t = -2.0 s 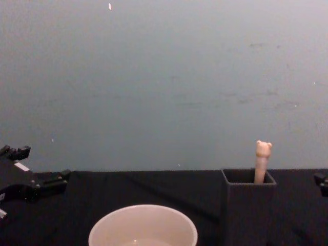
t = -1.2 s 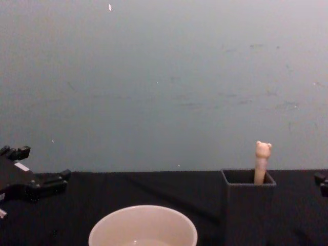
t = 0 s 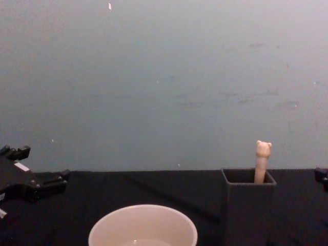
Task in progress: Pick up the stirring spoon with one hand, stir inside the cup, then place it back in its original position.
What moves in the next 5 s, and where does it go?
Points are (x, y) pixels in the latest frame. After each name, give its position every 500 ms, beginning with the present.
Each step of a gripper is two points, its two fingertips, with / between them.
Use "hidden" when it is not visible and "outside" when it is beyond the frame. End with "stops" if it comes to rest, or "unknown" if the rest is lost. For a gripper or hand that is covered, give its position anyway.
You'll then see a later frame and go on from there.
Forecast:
spoon with bear-shaped handle: (257, 194) (257, 194) (257, 194) (257, 194) (257, 194) (257, 194) (257, 194) (257, 194) (259, 194) (259, 194) (260, 175)
robot's right gripper: (320, 174)/outside (306, 172)/outside (273, 163)/(302, 146) (253, 161)/(281, 147) (247, 161)/(275, 148) (247, 161)/(275, 148) (248, 160)/(274, 148) (255, 157)/(268, 151) (260, 156)/(266, 153) (260, 156)/(266, 153) (261, 140)/(267, 138)

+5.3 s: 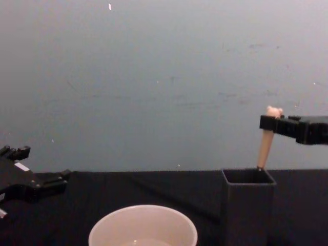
spoon with bear-shaped handle: (261, 165) (265, 133) (253, 105) (214, 116) (191, 146) (168, 175) (145, 204) (151, 199) (158, 194) (157, 202) (151, 218)
robot's right gripper: (265, 122)/(271, 120) (274, 89)/(281, 89) (265, 59)/(271, 60) (224, 67)/(230, 69) (190, 106)/(197, 105) (168, 140)/(174, 137) (142, 157)/(149, 152) (127, 164)/(135, 159) (146, 148)/(153, 144) (169, 155)/(177, 151) (160, 178)/(167, 173)

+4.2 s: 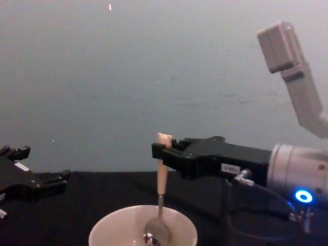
spoon with bear-shaped handle: (161, 192) (155, 208) (148, 224) (158, 215) (168, 206) (170, 211) (164, 221) (165, 211) (167, 201) (160, 200) (152, 200)
robot's right gripper: (157, 149)/(165, 145) (172, 164)/(179, 159) (146, 179)/(154, 174) (129, 161)/(137, 157) (157, 153)/(164, 150) (174, 169)/(181, 165) (153, 183)/(161, 178) (135, 167)/(143, 163) (159, 157)/(166, 153) (169, 176)/(176, 171) (139, 177)/(147, 172)

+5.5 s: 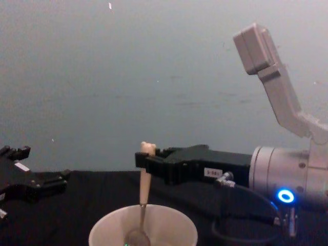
spoon with bear-shaped handle: (143, 201) (166, 206) (166, 214) (167, 203) (182, 173) (209, 133) (245, 111) (266, 120) (263, 144) (260, 167) (258, 186)
robot's right gripper: (141, 159)/(149, 155) (166, 161)/(173, 158) (164, 171)/(171, 168) (165, 161)/(172, 158) (187, 125)/(194, 123) (218, 80)/(224, 81) (263, 62)/(268, 64) (285, 70)/(290, 72) (277, 95)/(283, 95) (267, 123)/(272, 122) (260, 146)/(266, 145)

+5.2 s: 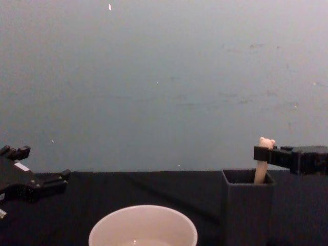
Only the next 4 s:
robot's right gripper: (259, 153)/(265, 152) (259, 161)/(264, 159) (259, 161)/(265, 159) (251, 163)/(268, 158) (250, 147)/(277, 142) (284, 95)/(321, 92) (289, 171)/outside (291, 190)/outside (290, 190)/outside

